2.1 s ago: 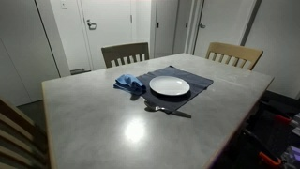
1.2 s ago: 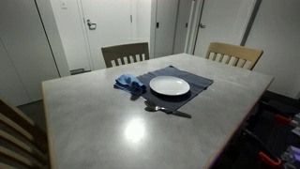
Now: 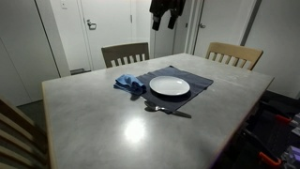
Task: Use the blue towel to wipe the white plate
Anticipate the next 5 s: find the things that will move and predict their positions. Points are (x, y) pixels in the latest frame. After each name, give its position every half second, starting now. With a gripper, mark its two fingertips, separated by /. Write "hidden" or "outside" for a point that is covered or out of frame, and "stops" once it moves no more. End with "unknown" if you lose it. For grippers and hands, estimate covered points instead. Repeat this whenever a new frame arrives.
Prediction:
blue towel: (130, 84) (130, 84) (130, 84) (130, 84) (130, 84) (130, 85) (130, 85) (130, 85) (138, 75) (158, 61) (165, 69)
gripper: (169, 27)/(156, 28) (150, 47)/(137, 51) (139, 65)/(125, 70) (138, 76)/(123, 81) (141, 78)/(127, 83) (139, 82)/(127, 87) (140, 82)/(129, 86) (137, 85)/(134, 86) (144, 72)/(143, 72) (165, 50)/(164, 51) (174, 64)/(173, 64)

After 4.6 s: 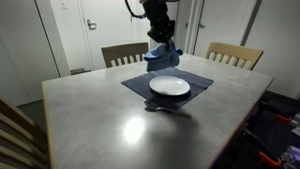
blue towel: (163, 58) (165, 71) (167, 84) (172, 90) (174, 90) (174, 85) (175, 85) (176, 87) (177, 88) (184, 86) (173, 83)
gripper: (169, 50)/(168, 51) (173, 68)/(172, 68) (175, 80)/(174, 81) (176, 92)/(175, 92) (186, 90)/(185, 90) (185, 86)/(184, 86) (174, 87)/(173, 88) (164, 88)/(163, 88) (183, 87)/(181, 87) (194, 85)/(193, 85) (177, 84)/(175, 84)

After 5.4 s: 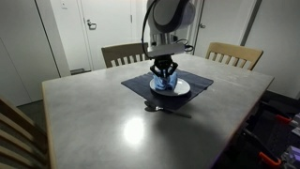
blue towel: (165, 81) (164, 86) (175, 86) (173, 83) (163, 83) (170, 89) (171, 85) (172, 81) (158, 72) (140, 64) (131, 69)
gripper: (166, 84)/(165, 84) (167, 89)/(166, 89) (184, 85)/(183, 86) (180, 83)/(179, 84) (165, 86)/(164, 86) (178, 90)/(177, 90) (191, 84)/(189, 85) (179, 82)/(178, 82) (165, 71)/(163, 71) (144, 59)/(142, 59) (137, 69)/(135, 70)

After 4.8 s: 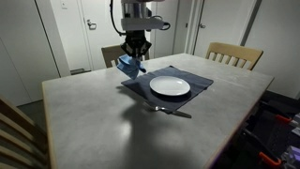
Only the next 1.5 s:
blue towel: (130, 66) (131, 73) (132, 79) (132, 85)
gripper: (138, 64)/(136, 64) (137, 78)/(136, 78) (139, 84)/(138, 85) (142, 67)/(131, 69)

